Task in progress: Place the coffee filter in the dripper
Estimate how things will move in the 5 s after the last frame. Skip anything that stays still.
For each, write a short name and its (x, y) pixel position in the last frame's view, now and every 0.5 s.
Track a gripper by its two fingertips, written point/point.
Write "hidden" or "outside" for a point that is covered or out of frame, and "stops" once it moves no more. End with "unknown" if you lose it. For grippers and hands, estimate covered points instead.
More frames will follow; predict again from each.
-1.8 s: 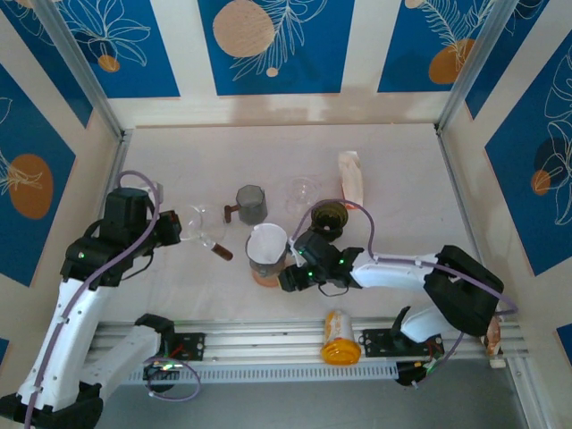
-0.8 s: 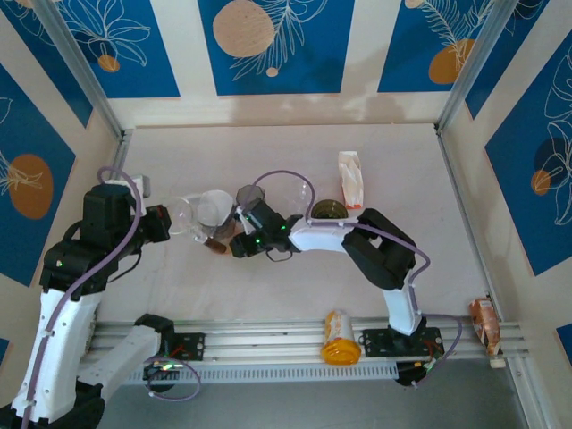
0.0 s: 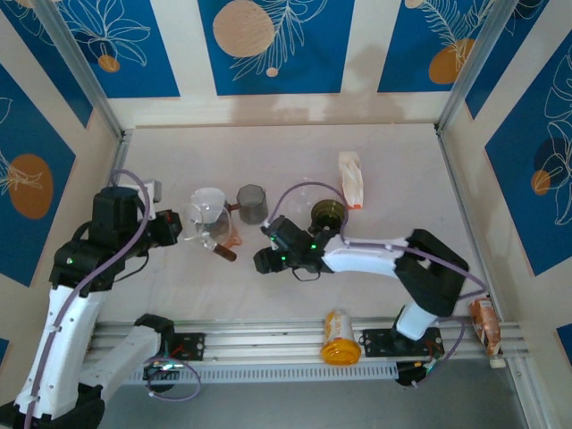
clear glass server with wooden handle: (204, 227) (260, 265) (270, 270) (275, 273) stops
dark green dripper: (328, 220) (328, 220) (328, 220) (328, 220) (328, 220) (328, 220) (325, 224) (307, 234) (288, 244) (273, 252) (273, 252)
robot's left gripper: (178, 219)/(178, 219) (237, 249)/(238, 249) (259, 258)/(259, 258) (261, 255)/(269, 257) (247, 232)/(278, 238) (210, 234)/(239, 239) (203, 237)/(232, 243) (198, 238)/(228, 243) stops
robot's right gripper: (259, 261)/(272, 256) (316, 239)/(333, 238) (329, 247)/(348, 246) (330, 250)/(351, 250) (344, 222)/(361, 230) (338, 221)/(348, 226) (345, 223)/(347, 223) (300, 230)/(302, 230) (287, 244)/(289, 244) (280, 246)/(299, 245) (316, 211)/(334, 213)

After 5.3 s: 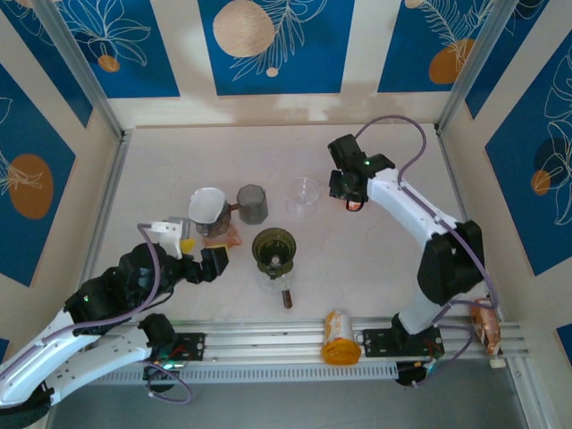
white paper coffee filter: hidden (349, 173) (349, 173) (349, 175) (344, 185) (340, 194) (332, 209) (305, 242) (294, 243) (283, 244) (278, 245)
robot's right gripper: (338, 190)/(349, 192) (345, 171)/(354, 173) (343, 170)/(352, 172) (342, 174)/(347, 176) (347, 174)/(347, 174) (354, 176)/(354, 176) (325, 207)/(325, 207) (307, 236)/(308, 236) (289, 237)/(289, 237) (274, 241)/(274, 241) (266, 244)/(268, 243)

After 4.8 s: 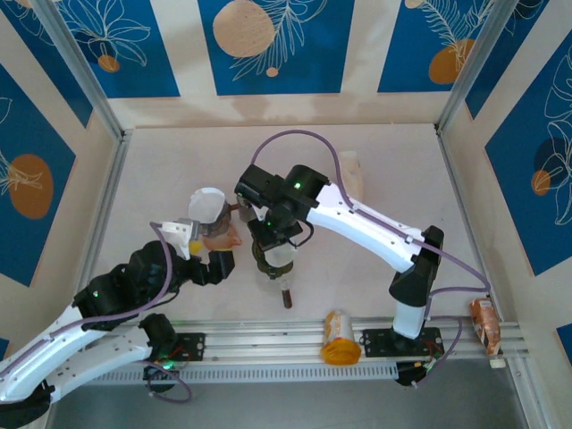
robot's left gripper: (203, 245)/(233, 251) (209, 245)/(238, 252) (241, 233)/(268, 241) (240, 244)/(258, 250) (238, 246)/(258, 252) stops
robot's right gripper: (266, 244)/(267, 244) (261, 246)/(278, 239) (287, 244)/(309, 236) (288, 238)/(308, 232) (291, 242)/(307, 237) (290, 242)/(308, 236) (272, 244)/(295, 235) (272, 251)/(295, 241) (273, 251)/(295, 241) (279, 246)/(303, 237) (282, 251)/(305, 242)

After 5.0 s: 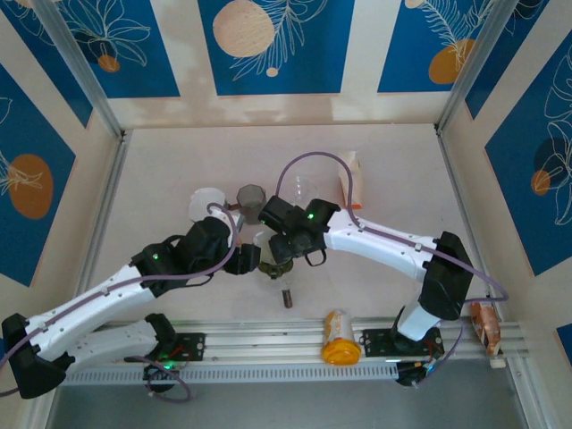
robot's left gripper: (236, 246)/(257, 251) (236, 247)/(257, 252) (233, 242)/(259, 248) (214, 237)/(243, 243) (207, 258)/(235, 261) (214, 273)/(238, 276) (229, 284)/(245, 285) (242, 282)/(255, 283) (250, 281)/(260, 281) (251, 278)/(262, 279) (238, 279)/(253, 279)
robot's right gripper: (282, 251)/(305, 242) (284, 246)/(308, 237) (303, 236)/(328, 231) (321, 234)/(347, 234) (329, 224)/(351, 229) (317, 210)/(334, 216) (315, 201)/(330, 208) (329, 205)/(345, 213) (341, 209)/(356, 217) (341, 227)/(357, 234) (325, 272)/(337, 273)

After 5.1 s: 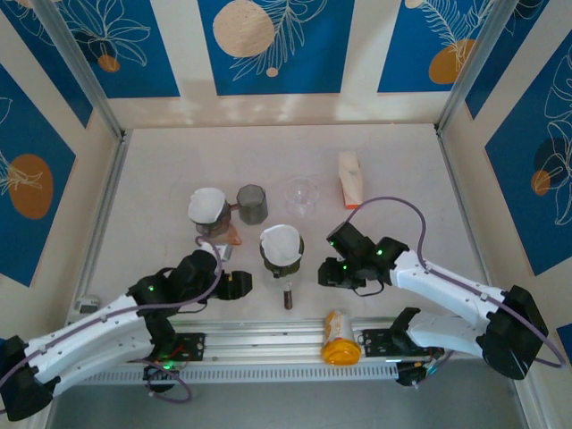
clear glass server with wooden handle: (283, 273) (283, 273) (283, 273) (277, 268) (265, 259) (251, 251) (243, 246) stops
dark green dripper: (282, 252) (282, 252) (281, 251) (276, 245) (264, 237) (250, 227) (242, 222) stops
white paper coffee filter: (281, 245) (281, 245) (280, 244) (275, 239) (263, 229) (248, 220) (240, 214) stops
robot's left gripper: (234, 278)/(251, 279) (219, 277)/(239, 278) (205, 272)/(227, 274) (195, 272)/(217, 274) (189, 272)/(211, 274) (187, 272)/(210, 273) (181, 269)/(208, 270) (175, 266)/(205, 265) stops
robot's right gripper: (323, 279)/(334, 280) (307, 290)/(317, 291) (296, 287)/(308, 289) (286, 284)/(297, 286) (269, 274)/(280, 276) (252, 265)/(262, 267) (255, 267)/(267, 268) (280, 253)/(298, 254) (265, 179)/(281, 181) (256, 180)/(269, 182) (257, 191)/(267, 191)

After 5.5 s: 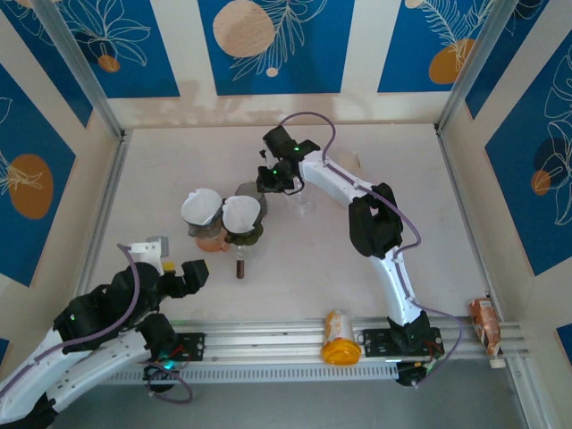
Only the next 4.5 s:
gray faceted server with wooden handle: (249, 202) (252, 191) (267, 174) (298, 196) (301, 232) (303, 269) (304, 276) stops
robot's right gripper: (261, 190)/(264, 190) (263, 180)/(264, 180) (282, 161)/(283, 161) (319, 196)/(320, 196) (323, 265)/(324, 265) (314, 264)/(330, 265) (313, 203)/(329, 208) (308, 194)/(319, 199) (312, 198)/(313, 198) (331, 202)/(331, 203)

